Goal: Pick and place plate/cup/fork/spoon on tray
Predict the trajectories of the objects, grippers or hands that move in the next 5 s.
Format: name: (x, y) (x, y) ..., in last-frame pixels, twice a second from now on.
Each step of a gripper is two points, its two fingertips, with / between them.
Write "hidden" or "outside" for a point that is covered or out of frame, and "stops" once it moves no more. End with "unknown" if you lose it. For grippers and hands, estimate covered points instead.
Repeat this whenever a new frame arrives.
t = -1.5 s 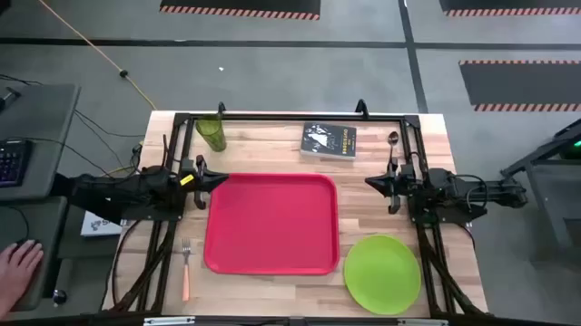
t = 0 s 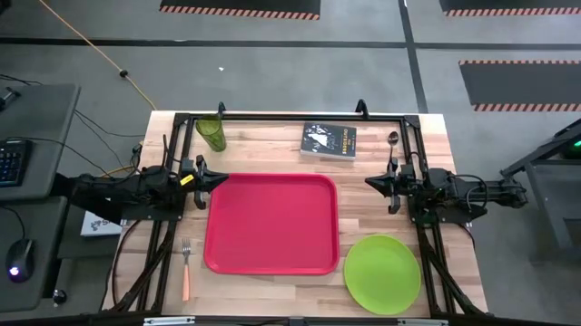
robot's left gripper: (228, 177)/(228, 177) (228, 177)/(228, 177) (228, 176)/(228, 176) (213, 152)/(213, 152) (233, 121)/(233, 121) (220, 118)/(220, 118) (219, 124)/(221, 125) (216, 123)/(225, 130) (213, 129)/(222, 136) (214, 135)/(223, 142) (214, 136)/(222, 142)

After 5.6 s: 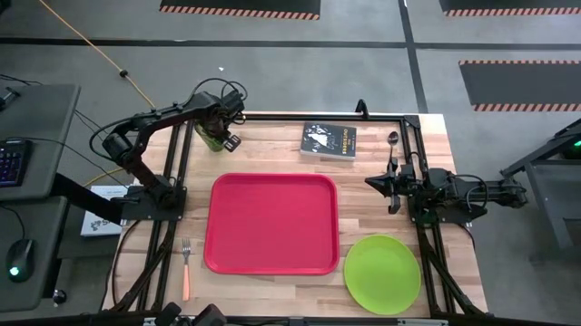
robot's left gripper: (216, 137)/(219, 139) (217, 138)/(218, 139) (221, 132)/(221, 133) (234, 176)/(234, 176) (221, 201)/(221, 201) (220, 205)/(220, 205) (223, 202)/(223, 202) (224, 201)/(224, 202) (225, 201)/(225, 203) (225, 198)/(223, 206) (228, 195)/(226, 207)

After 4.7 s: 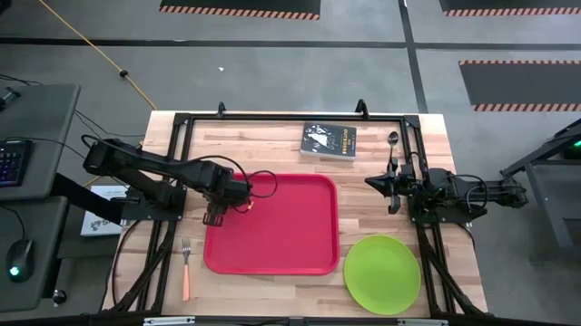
robot's left gripper: (224, 197)/(222, 207) (225, 192)/(223, 204) (219, 186)/(216, 199) (242, 149)/(244, 160) (245, 136)/(242, 144) stops
robot's right gripper: (365, 180)/(365, 180) (365, 180)/(365, 180) (365, 180)/(365, 180) (365, 180)/(365, 180) (366, 177)/(366, 177) (400, 137)/(400, 137) (380, 129)/(380, 129) (373, 203)/(379, 197) (387, 240)/(396, 235) (386, 239)/(395, 233) (382, 246)/(391, 239)

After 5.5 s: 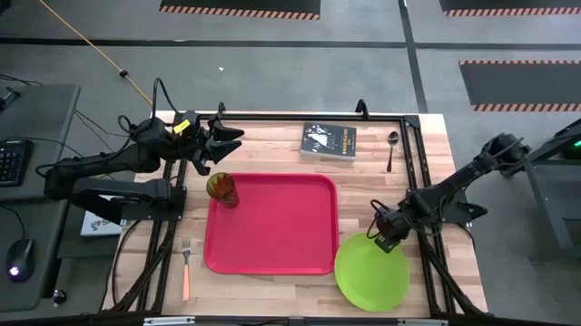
green plate: (372, 273) (373, 280) (359, 290) (330, 252) (299, 200) (291, 209) (289, 216) stops
robot's right gripper: (388, 243)/(389, 242) (391, 249)/(391, 249) (384, 268)/(384, 268) (351, 237)/(351, 237) (334, 185)/(334, 185) (322, 200)/(322, 200) (317, 206)/(317, 206) (318, 209)/(318, 209) (317, 207)/(320, 207) (326, 206)/(334, 204) (350, 192)/(358, 187)

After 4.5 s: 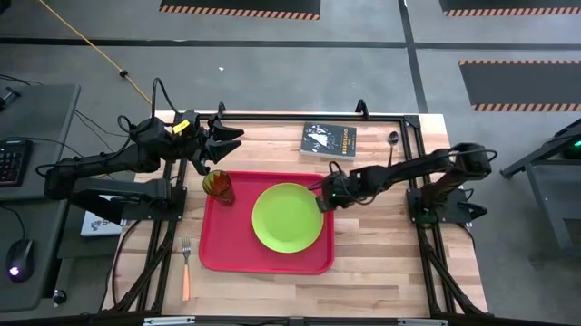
green translucent cup: (219, 187) (219, 187) (219, 187) (219, 187) (223, 187) (235, 186) (241, 186) stops
green plate: (288, 217) (288, 217) (288, 217) (288, 217) (292, 217) (303, 216) (310, 216) stops
red tray: (267, 223) (267, 223) (267, 223) (267, 223) (271, 223) (283, 222) (290, 221) stops
robot's right gripper: (326, 206)/(334, 204) (350, 192)/(358, 187) (329, 221)/(330, 220) (328, 219)/(328, 219) (327, 215)/(327, 215) (342, 214)/(342, 214) (355, 202)/(355, 202) (377, 174)/(378, 173) (386, 154)/(398, 157) (381, 155)/(392, 158) (381, 158)/(382, 158)

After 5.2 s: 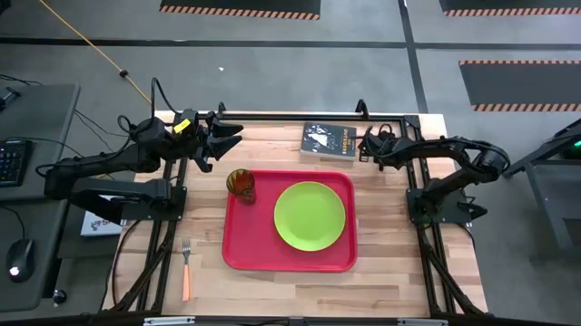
metal spoon: (382, 150) (386, 153) (370, 157) (360, 160) (352, 160) (347, 158) (343, 154) (340, 147) (339, 138) (324, 134) (309, 136)
robot's left gripper: (243, 128)/(242, 137) (243, 128)/(242, 137) (243, 128)/(242, 137) (244, 128)/(242, 137) (244, 128)/(242, 137) (244, 127)/(243, 136) (253, 131)/(253, 139) (255, 128)/(256, 136) (274, 129)/(276, 132) (295, 135)/(295, 135) (306, 132)/(305, 133)
robot's right gripper: (380, 160)/(381, 160) (385, 158)/(385, 158) (372, 161)/(372, 161) (361, 166)/(361, 166) (353, 166)/(353, 166) (348, 165)/(348, 165) (344, 161)/(344, 161) (342, 154)/(342, 154) (342, 146)/(342, 146) (327, 142)/(327, 142) (311, 142)/(311, 142)

